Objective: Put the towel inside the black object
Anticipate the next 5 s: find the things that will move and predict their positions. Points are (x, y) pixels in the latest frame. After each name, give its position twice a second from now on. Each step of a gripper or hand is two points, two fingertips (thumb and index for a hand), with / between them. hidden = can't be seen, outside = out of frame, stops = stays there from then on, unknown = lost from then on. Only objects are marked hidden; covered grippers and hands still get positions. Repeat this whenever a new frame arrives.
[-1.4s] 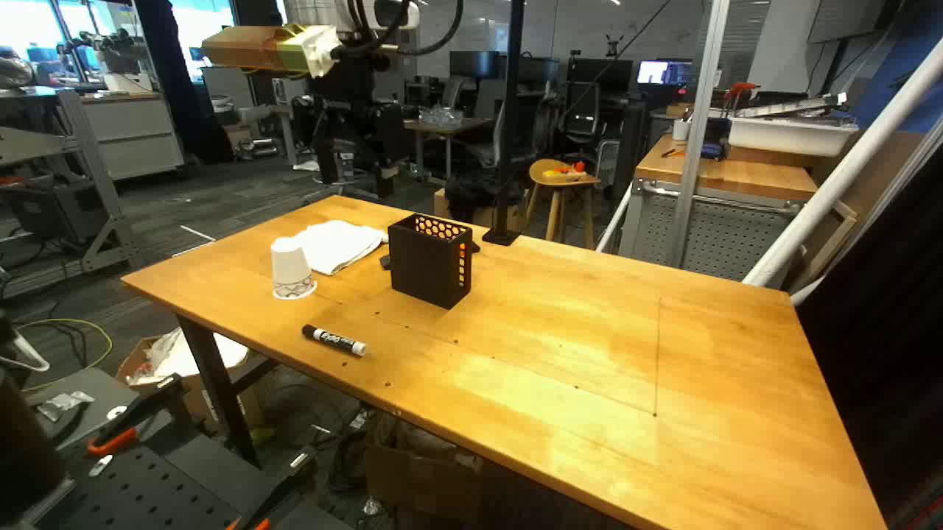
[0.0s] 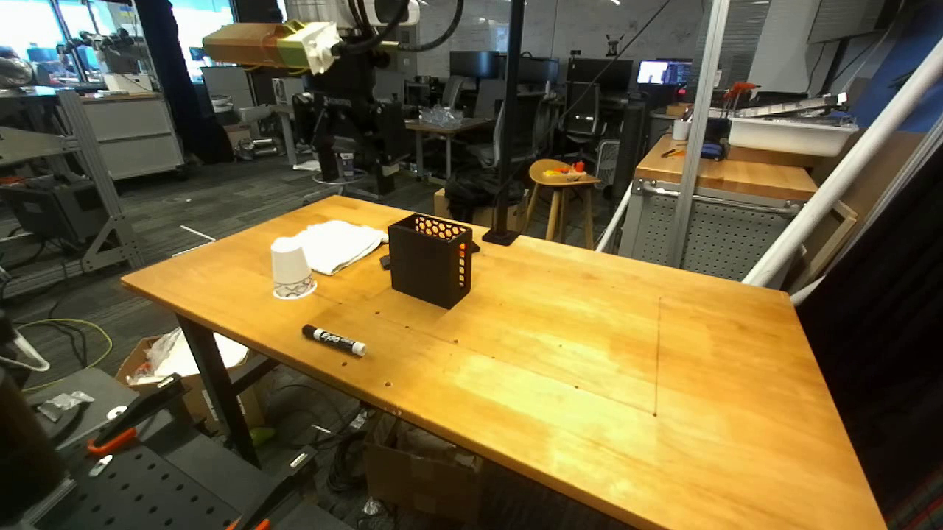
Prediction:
white towel: (336, 244) (336, 244) (336, 244) (336, 244) (336, 244) (335, 245) (332, 246) (325, 249) (317, 257) (316, 231) (368, 185)
white paper cup: (292, 268) (292, 268) (292, 268) (292, 268) (292, 268) (292, 268) (292, 269) (292, 269) (278, 276) stops
human hand: outside outside outside (28, 222)/(69, 228) (40, 265)/(80, 266) (50, 299)/(88, 297) outside outside outside outside outside
gripper: (387, 193)/(335, 182) (367, 191)/(314, 183) (342, 166)/(291, 165) (351, 159)/(304, 160) (354, 188)/(312, 191) (349, 224)/(310, 230) (343, 246)/(308, 252) (322, 248)/(308, 250) (314, 245)/(308, 246) (316, 219)/(310, 220) (369, 158)/(363, 159)

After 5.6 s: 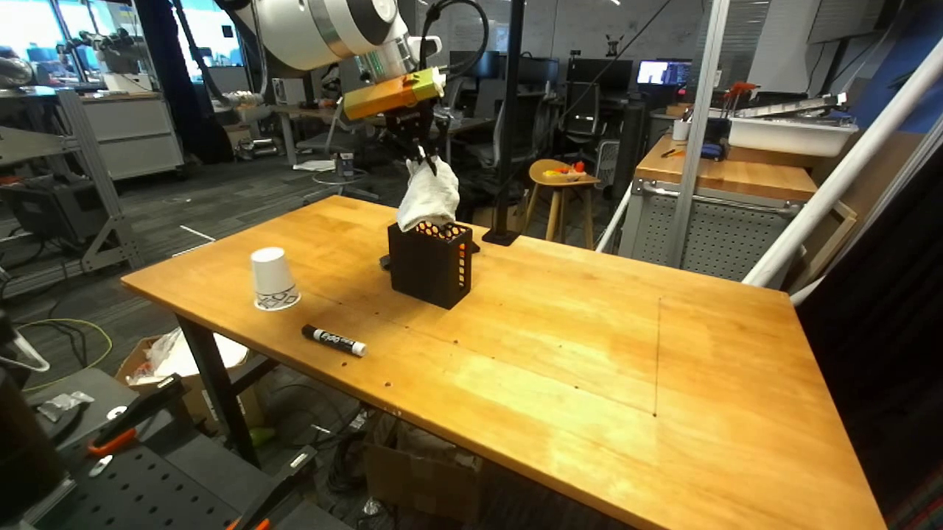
white towel: (429, 194) (443, 229) (425, 229) (423, 232) (429, 233) (427, 225) (406, 219) (390, 212) stops
black perforated box: (430, 261) (430, 261) (430, 261) (430, 261) (430, 261) (427, 259) (405, 253) (387, 248) stops
gripper: (435, 174)/(429, 175) (454, 209)/(448, 211) (415, 214)/(410, 215) (416, 222)/(411, 223) (427, 225)/(422, 226) (421, 239)/(416, 240) (386, 233)/(378, 233) (394, 205)/(361, 205) (398, 177)/(362, 182) (385, 186)/(376, 187) (388, 204)/(388, 204)

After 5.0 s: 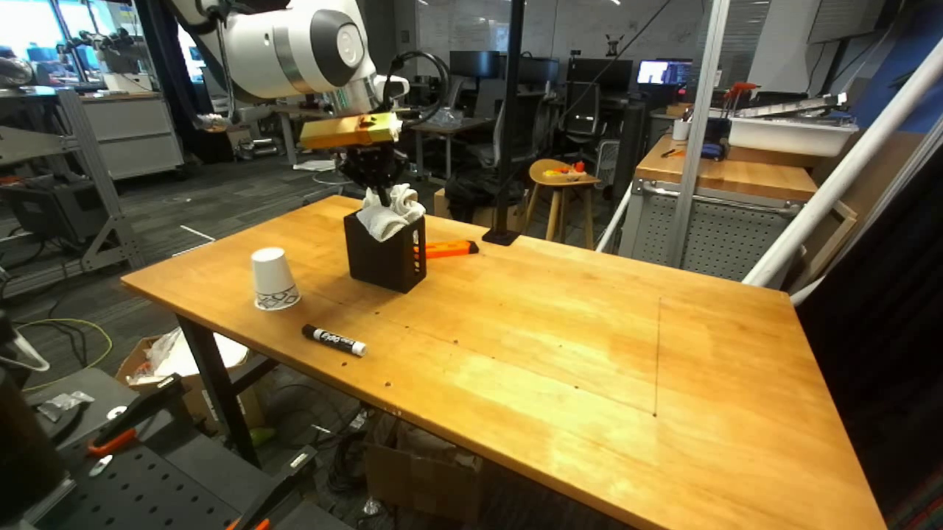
white towel: (389, 215) (385, 225) (377, 240) (371, 247) (372, 239) (373, 225) stops
black perforated box: (386, 247) (382, 249) (374, 250) (370, 250) (371, 250) (373, 249) (373, 249) (373, 249) (373, 249) (371, 251) (368, 255)
human hand: outside outside outside outside outside outside (3, 233)/(36, 242) (4, 253)/(41, 262) (1, 253)/(29, 261) outside outside
gripper: (388, 204)/(388, 204) (382, 235)/(382, 235) (376, 256)/(376, 256) (374, 258)/(373, 258) (378, 240)/(377, 240) (386, 189)/(385, 189) (371, 176)/(371, 176) (371, 198)/(371, 198) (377, 211)/(377, 211) (383, 209)/(383, 209) (383, 219)/(382, 219)

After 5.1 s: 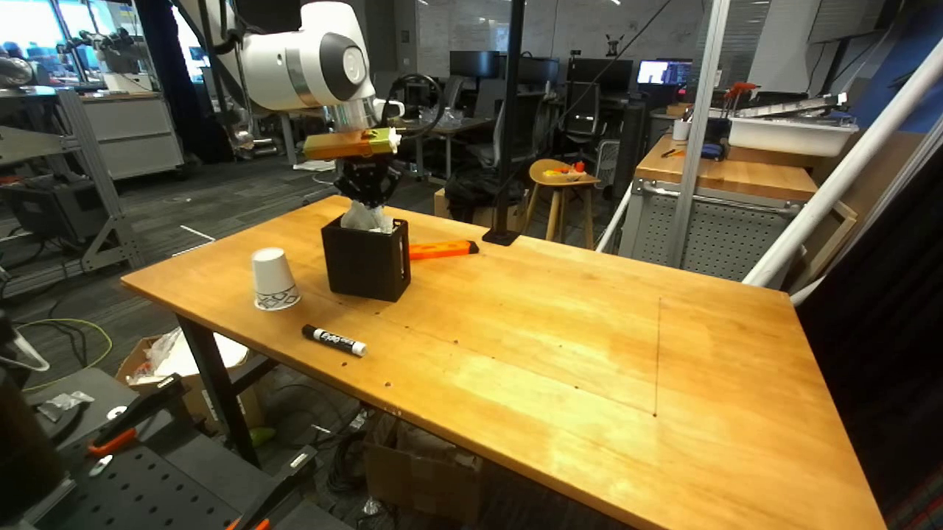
white towel: (367, 230) (364, 231) (364, 233) (364, 236) (364, 237) (364, 243) hidden (359, 255) (361, 245) stops
gripper: (380, 221)/(380, 221) (376, 210)/(376, 210) (376, 215)/(375, 215) (370, 232)/(370, 232) (369, 235)/(368, 235) (370, 243)/(370, 243) (366, 269)/(366, 269) (366, 268)/(366, 268) (374, 229)/(373, 229) (369, 199)/(368, 199) (359, 199)/(359, 199)

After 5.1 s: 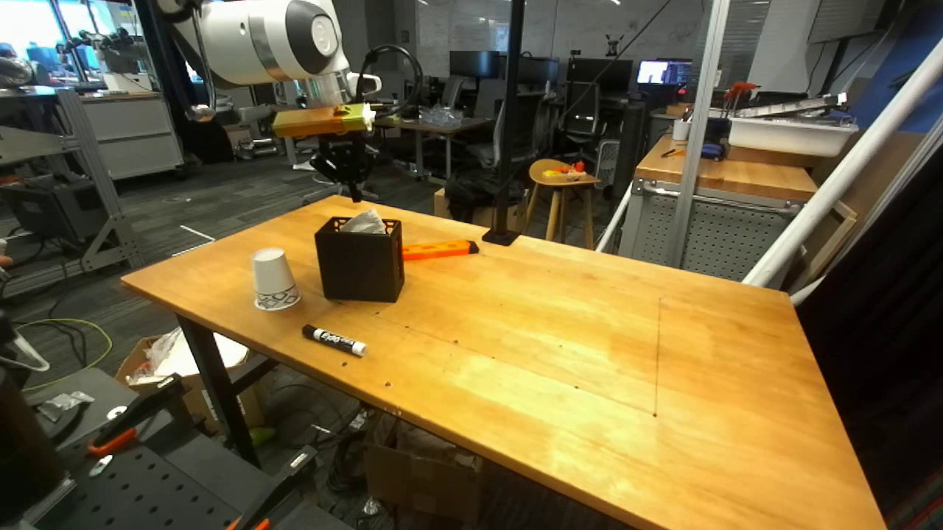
gripper: (359, 200)/(359, 200) (369, 213)/(369, 213) (380, 214)/(379, 214) (388, 213)/(387, 213) (376, 216)/(376, 216) (368, 215)/(367, 215) (365, 241)/(365, 241) (366, 240)/(365, 240) (363, 238)/(363, 238) (354, 244)/(354, 244) (358, 250)/(357, 250)

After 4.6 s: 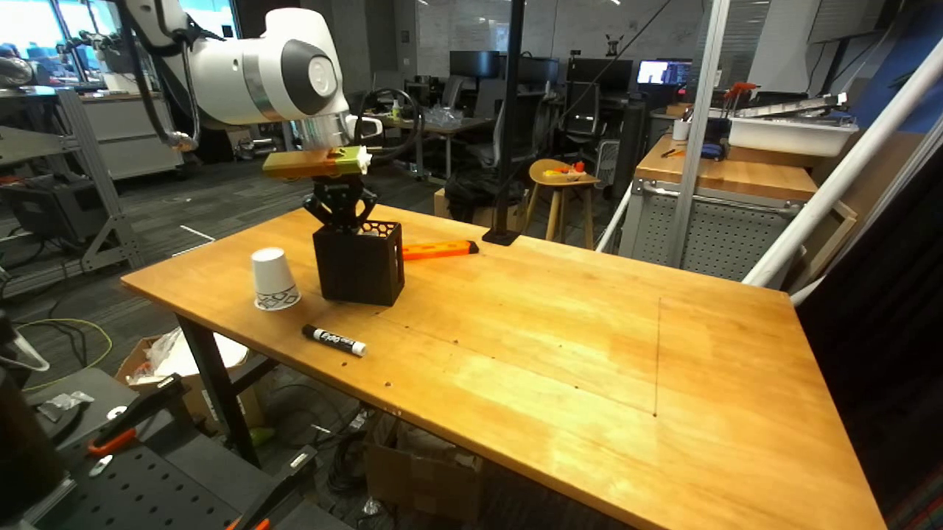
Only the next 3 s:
gripper: (354, 246)/(354, 246) (358, 251)/(357, 251) (354, 259)/(354, 259) (349, 260)/(348, 260) (349, 227)/(349, 227) (349, 192)/(338, 192) (349, 192)/(335, 193)

